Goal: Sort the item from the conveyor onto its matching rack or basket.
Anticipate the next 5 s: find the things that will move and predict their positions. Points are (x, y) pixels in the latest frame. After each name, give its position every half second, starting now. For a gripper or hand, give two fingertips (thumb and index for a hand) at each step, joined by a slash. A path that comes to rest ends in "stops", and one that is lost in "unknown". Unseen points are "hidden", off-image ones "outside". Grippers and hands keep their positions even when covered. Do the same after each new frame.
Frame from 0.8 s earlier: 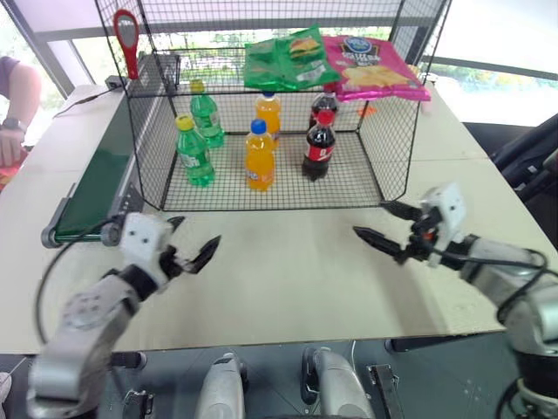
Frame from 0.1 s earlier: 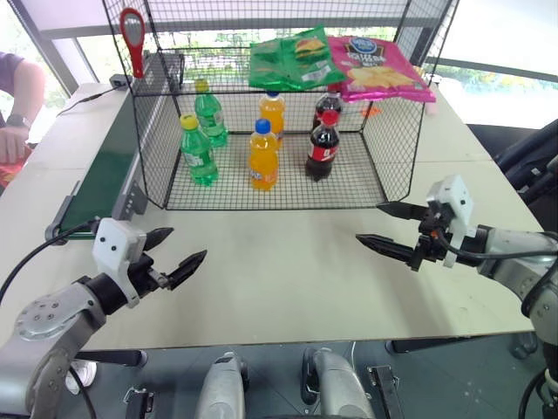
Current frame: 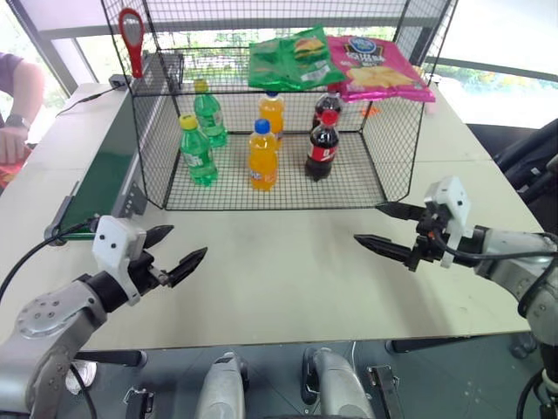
red chip bag: (5, 167) (9, 127) (12, 87) (42, 41) (128, 43) (145, 75) (132, 95) (118, 118) (105, 147) (95, 171) (87, 180)
left gripper: (173, 226)/(208, 247) (176, 226)/(210, 246) (179, 226)/(213, 245) (181, 225)/(214, 244) (182, 223)/(215, 243) (175, 220)/(210, 241) (100, 207)/(137, 241) (55, 181)/(85, 224) (69, 169)/(87, 205) (80, 179)/(87, 203) (77, 202)/(80, 208)
right gripper: (375, 206)/(353, 236) (373, 205)/(352, 235) (372, 204)/(351, 234) (370, 204)/(349, 234) (368, 203)/(346, 232) (363, 202)/(343, 232) (345, 197)/(326, 229) (323, 210)/(307, 248) (318, 218)/(302, 258) (322, 212)/(304, 252) (327, 208)/(309, 247)
human hand: (1, 159)/(4, 164) (7, 117)/(13, 115) (13, 75)/(21, 67) (43, 32)/(56, 20) (126, 33)/(142, 23) outside outside outside outside outside outside

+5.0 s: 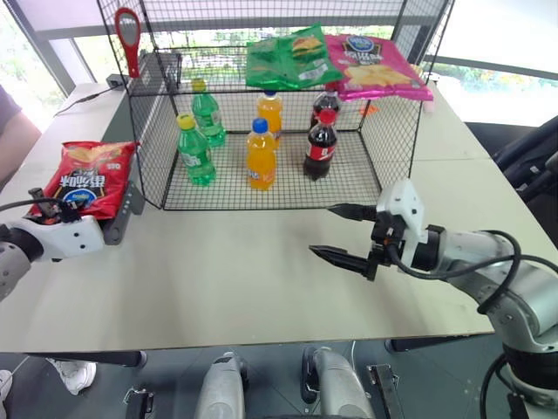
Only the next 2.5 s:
red chip bag: (87, 180) (54, 101) (105, 87) (156, 72) (193, 60) (190, 63)
left gripper: (77, 202)/(80, 208) (35, 120)/(39, 127) (88, 100)/(93, 108) (142, 80)/(148, 88) (195, 51)/(192, 80) (177, 89)/(188, 123)
right gripper: (327, 208)/(309, 247) (336, 189)/(317, 224) (357, 175)/(333, 212) (379, 162)/(349, 200) (396, 153)/(363, 190) (386, 165)/(355, 200)

